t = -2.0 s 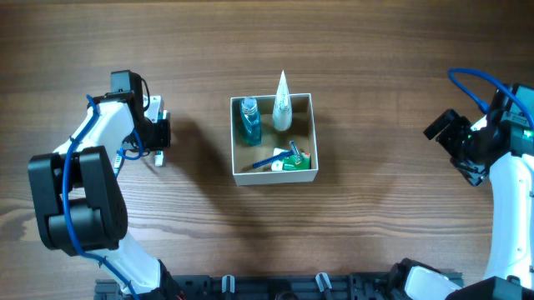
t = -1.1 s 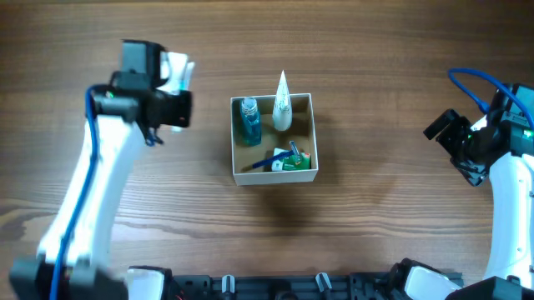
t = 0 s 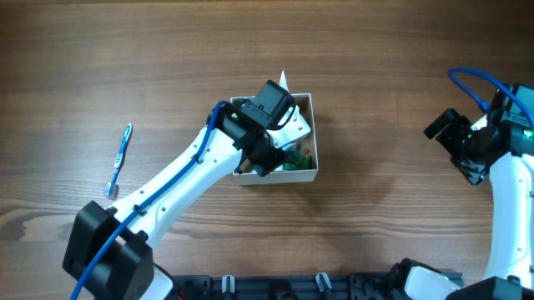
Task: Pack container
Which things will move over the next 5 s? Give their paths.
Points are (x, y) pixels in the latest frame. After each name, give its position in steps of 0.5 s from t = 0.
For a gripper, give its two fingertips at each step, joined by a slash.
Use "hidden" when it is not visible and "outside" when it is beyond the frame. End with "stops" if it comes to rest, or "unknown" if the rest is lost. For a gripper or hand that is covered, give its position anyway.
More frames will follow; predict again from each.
blue toothbrush: (118, 161) hidden (118, 161) (118, 161) (118, 161) (119, 161) (122, 161) (128, 161) (131, 154) (159, 126) (225, 128)
robot's left gripper: (265, 143)/(277, 162) (185, 114)/(217, 130) (88, 141)/(130, 129) (117, 162)/(153, 154) (115, 157)/(148, 150) (116, 160)/(147, 152) (124, 159)/(136, 156) (129, 158)/(132, 157) (132, 156)/(133, 156) (158, 106)/(159, 106) (236, 114)/(237, 114)

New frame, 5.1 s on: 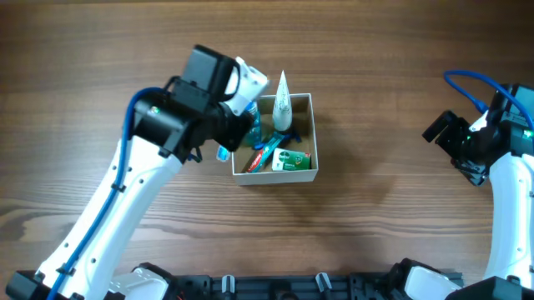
blue toothbrush: (239, 128) (261, 133) (272, 140) (271, 144) stops
robot's left gripper: (242, 118)/(243, 118) (271, 131)/(272, 132) (279, 136)/(281, 138) (262, 126)/(276, 147) (152, 85)/(203, 90) (125, 94)/(174, 85) (135, 147)/(188, 148) (145, 166)/(191, 160) (138, 151)/(184, 143) (116, 151)/(161, 143) (121, 167)/(165, 159)
robot's right gripper: (427, 133)/(459, 163) (427, 133)/(459, 163) (428, 133)/(459, 163) (428, 133)/(459, 161) (387, 106)/(429, 117) (369, 97)/(414, 96) (400, 143)/(453, 144) (387, 165)/(433, 168) (389, 160)/(430, 171) stops

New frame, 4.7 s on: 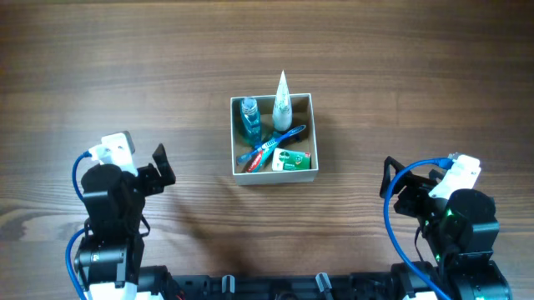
robot's left gripper: (116, 157)/(161, 148) (121, 168)/(165, 160) (121, 168)/(165, 160) (122, 169)/(166, 160) (122, 169)/(166, 160) (122, 169)/(166, 160) (120, 173)/(165, 165) (121, 172)/(167, 166) (124, 158)/(170, 154) (131, 160)/(175, 158) (131, 160)/(175, 158)
robot's right gripper: (389, 160)/(429, 171) (395, 163)/(436, 176) (394, 169)/(440, 171) (380, 150)/(429, 144) (371, 157)/(418, 150) stops

